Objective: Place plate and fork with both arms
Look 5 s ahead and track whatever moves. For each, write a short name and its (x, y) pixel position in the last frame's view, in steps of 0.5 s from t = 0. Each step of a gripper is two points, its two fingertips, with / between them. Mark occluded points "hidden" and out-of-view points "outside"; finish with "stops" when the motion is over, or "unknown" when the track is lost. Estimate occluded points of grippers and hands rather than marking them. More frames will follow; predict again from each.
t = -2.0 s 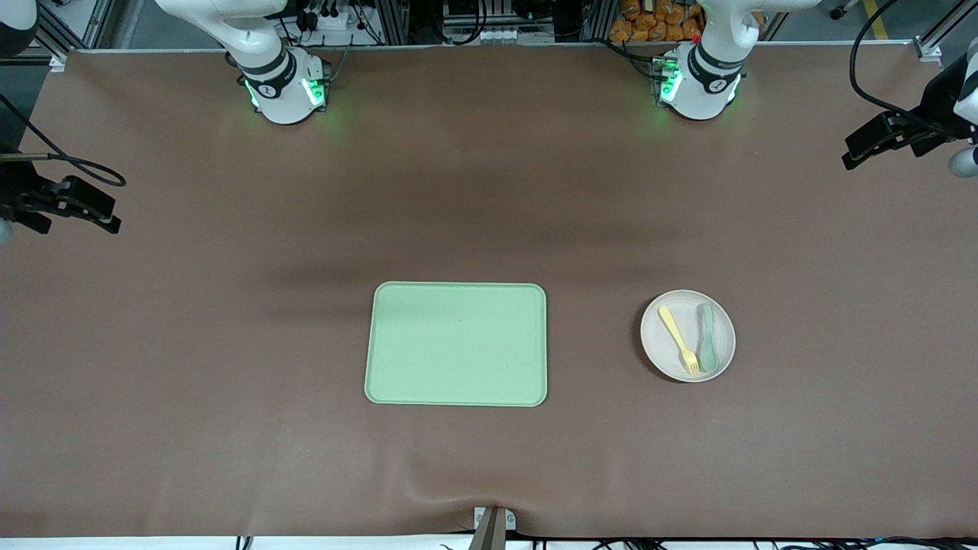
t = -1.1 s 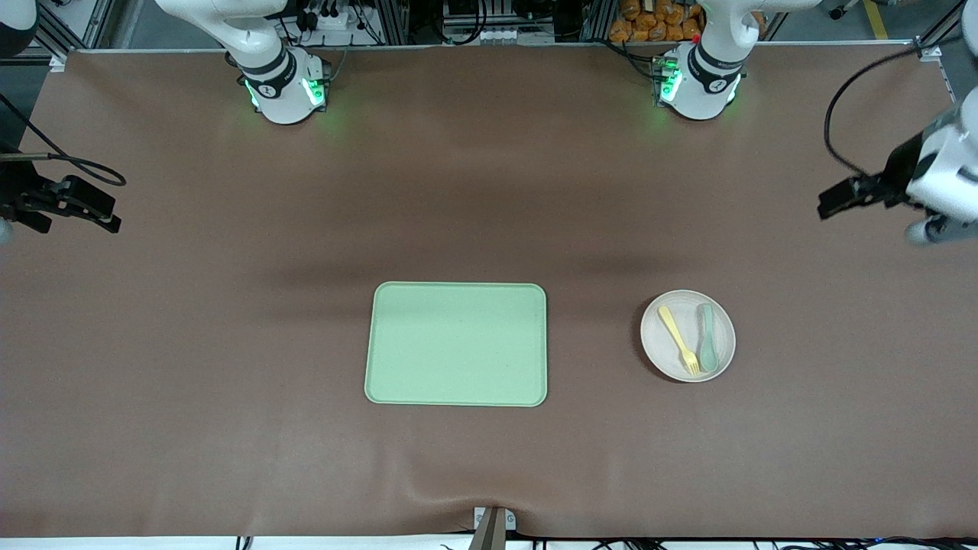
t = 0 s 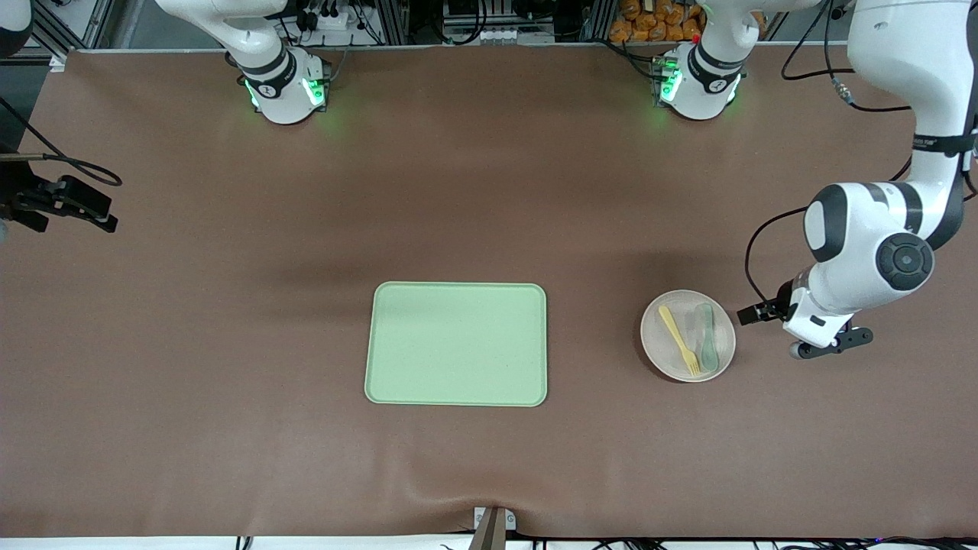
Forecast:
beige round plate: (688, 336) (688, 336) (688, 336) (688, 336) (689, 341) (687, 349) (670, 355) (642, 364) (586, 364) (525, 358) (493, 353)
yellow fork: (678, 341) (678, 341) (678, 341) (678, 341) (681, 345) (681, 353) (664, 360) (637, 370) (582, 369) (521, 362) (489, 358)
pale green spoon: (707, 338) (707, 338) (707, 338) (707, 338) (710, 340) (710, 346) (693, 353) (666, 362) (612, 363) (550, 359) (516, 355)
robot's left gripper: (744, 320)/(785, 308) (721, 325)/(756, 311) (721, 329)/(752, 315) (720, 328)/(740, 317) (721, 325)/(727, 321) (719, 326)/(720, 325) (704, 331)/(705, 330) (679, 342)/(680, 342) (635, 350)/(636, 349) (563, 341)/(565, 341) (531, 338)/(533, 337)

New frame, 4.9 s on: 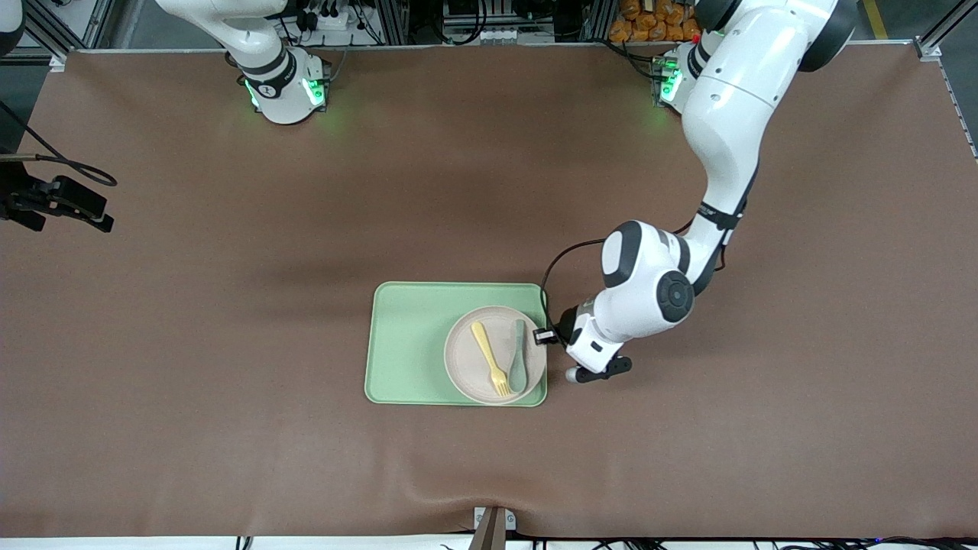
robot's left gripper: (535, 340)/(537, 339) (524, 332)/(525, 332) (524, 332)/(527, 331) (519, 340)/(550, 338) (653, 338)/(705, 334) (767, 285)/(828, 277) (819, 259)/(881, 249) (808, 242)/(870, 233) stops
robot's right gripper: (44, 225)/(108, 226) (45, 225)/(108, 226) (45, 225)/(108, 226) (45, 225)/(108, 226) (53, 226)/(114, 226) (92, 243)/(148, 239) (212, 291)/(265, 282) (314, 345)/(362, 334) (405, 363)/(447, 352) (444, 355)/(478, 348) (449, 350)/(480, 343)

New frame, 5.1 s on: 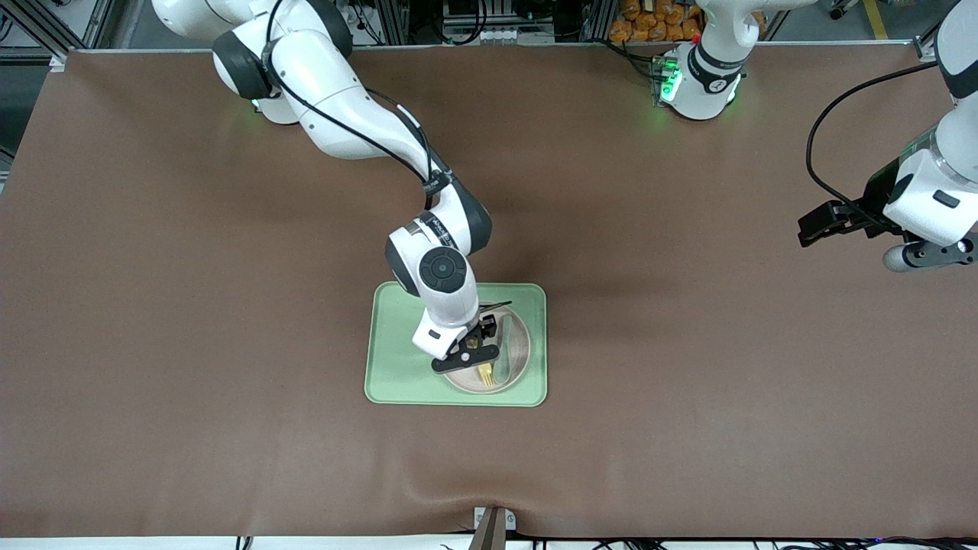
yellow fork: (478, 351) (478, 351) (476, 352) (472, 354) (453, 360) (414, 374) (402, 362) stops
robot's right gripper: (448, 349)/(478, 342) (452, 347)/(479, 340) (459, 345)/(475, 341) (461, 345)/(469, 343) (445, 352)/(454, 350) (406, 361)/(415, 361) (393, 349)/(402, 349) (388, 340)/(410, 339) (335, 351)/(380, 347) (216, 363)/(269, 363) (114, 311)/(172, 313)

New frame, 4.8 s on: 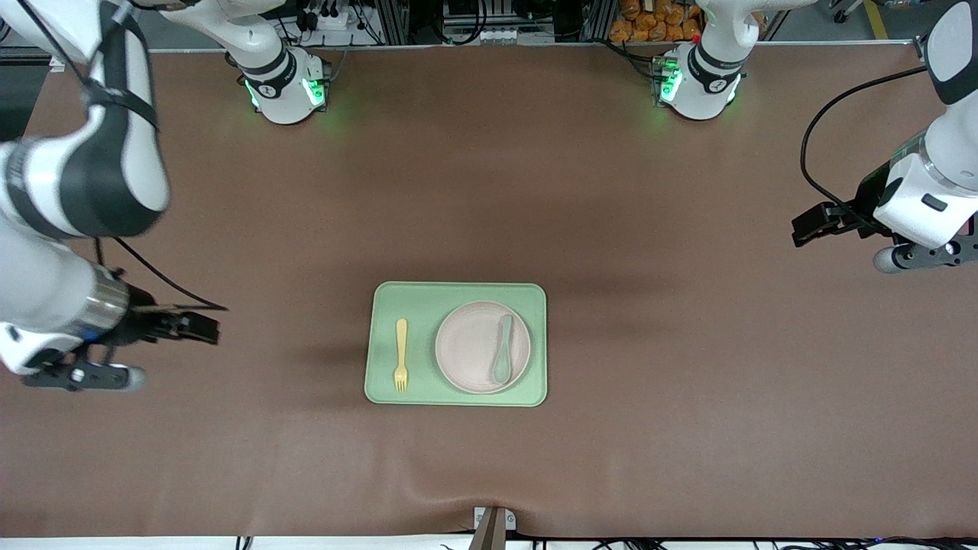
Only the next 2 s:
robot's left gripper: (797, 242)/(856, 233) (792, 239)/(849, 232) (790, 239)/(848, 231) (786, 227)/(846, 223) (801, 214)/(864, 211)
robot's right gripper: (160, 338)/(215, 340) (86, 285)/(145, 289) (67, 263)/(125, 267) (52, 239)/(109, 243) (62, 214)/(122, 217)

